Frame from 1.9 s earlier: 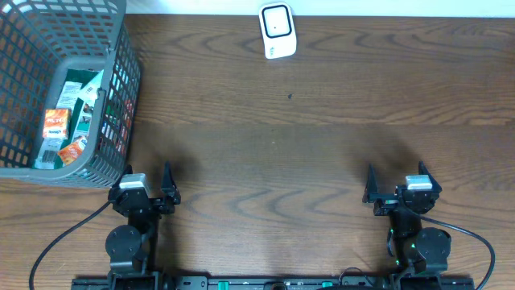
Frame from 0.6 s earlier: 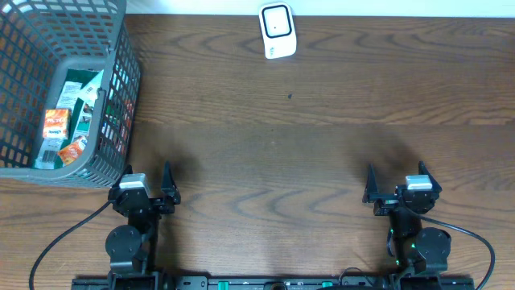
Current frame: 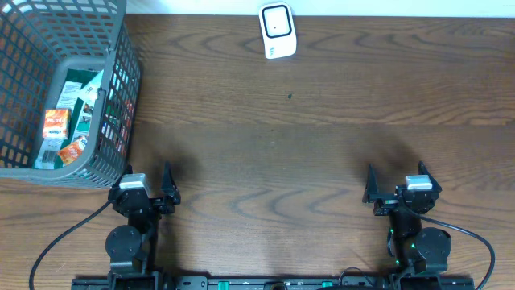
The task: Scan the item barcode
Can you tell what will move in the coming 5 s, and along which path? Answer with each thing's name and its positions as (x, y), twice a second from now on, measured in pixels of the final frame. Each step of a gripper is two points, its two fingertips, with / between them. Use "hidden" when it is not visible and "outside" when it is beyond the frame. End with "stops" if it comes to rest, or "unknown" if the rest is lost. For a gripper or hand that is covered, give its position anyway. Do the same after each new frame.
robot's left gripper: (133, 166)/(168, 163) (147, 162)/(181, 164) (144, 159)/(181, 168) (130, 139)/(173, 145) (94, 101)/(154, 105) (88, 101)/(149, 104) (61, 96)/(119, 78) (10, 86)/(62, 56) (17, 103)/(60, 75) (41, 117)/(79, 94) (50, 95)/(86, 77)
robot's right gripper: (371, 165)/(416, 163) (371, 165)/(416, 163) (371, 165)/(416, 162) (370, 165)/(415, 163) (361, 168)/(402, 162) (389, 129)/(439, 125) (369, 89)/(413, 92) (361, 90)/(404, 95) stops

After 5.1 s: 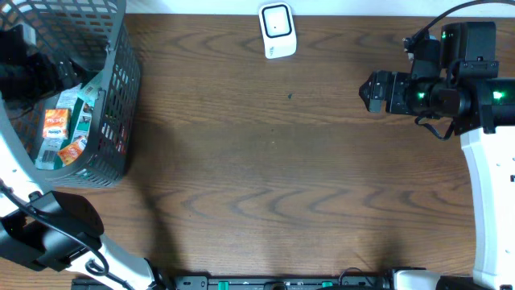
jar with green lid: (109, 123) (109, 123) (109, 123) (109, 123) (109, 123) hidden hidden (84, 63) (227, 101) (285, 146) (284, 151)
robot's left gripper: (49, 91)/(86, 74) (60, 110)/(96, 94) (75, 127)/(109, 113) (80, 125)/(116, 117) (88, 134)/(121, 127) (91, 130)/(113, 125) (15, 68)/(48, 59) (86, 75)/(120, 65) (221, 110)/(249, 109) (272, 145)/(296, 149) (269, 151)/(299, 155)

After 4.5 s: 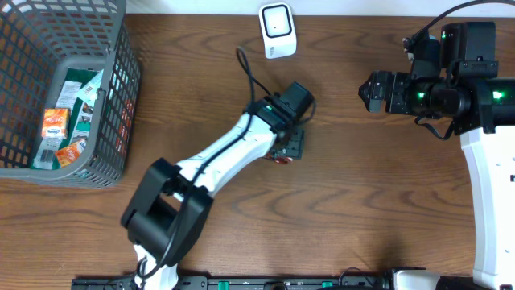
robot's left gripper: (272, 145)/(296, 149) (269, 151)/(299, 155) (270, 148)/(303, 152) (267, 146)/(301, 149) (266, 147)/(300, 150) (264, 152)/(297, 156) (276, 159)/(307, 164) (279, 152)/(311, 155) (274, 149)/(309, 152) (271, 146)/(306, 149) (261, 132)/(297, 133)

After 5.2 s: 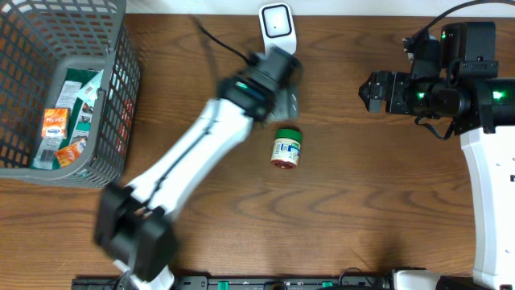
robot's left gripper: (244, 99)/(284, 95) (107, 57)/(147, 29) (1, 99)/(28, 53) (17, 132)/(37, 90) (22, 153)/(47, 117) (26, 160)/(56, 128) (36, 168)/(66, 137) (52, 170)/(79, 140) (60, 173)/(85, 144) (65, 164)/(84, 141) (72, 145)/(91, 116)

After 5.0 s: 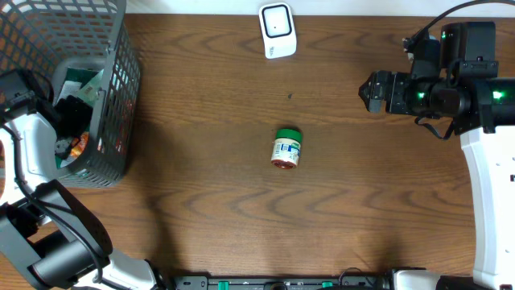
small orange packet: (77, 147) (77, 148) hidden hidden hidden (27, 94) hidden hidden hidden hidden hidden
robot's left gripper: (72, 145)/(91, 116) (74, 157)/(87, 124) (81, 161)/(88, 134) (85, 153)/(88, 140) (62, 128)/(63, 123) (33, 106)/(37, 100) (119, 89)/(125, 86) (189, 110)/(195, 109) (210, 131)/(214, 132) (215, 133)/(223, 134) (215, 134)/(228, 136)

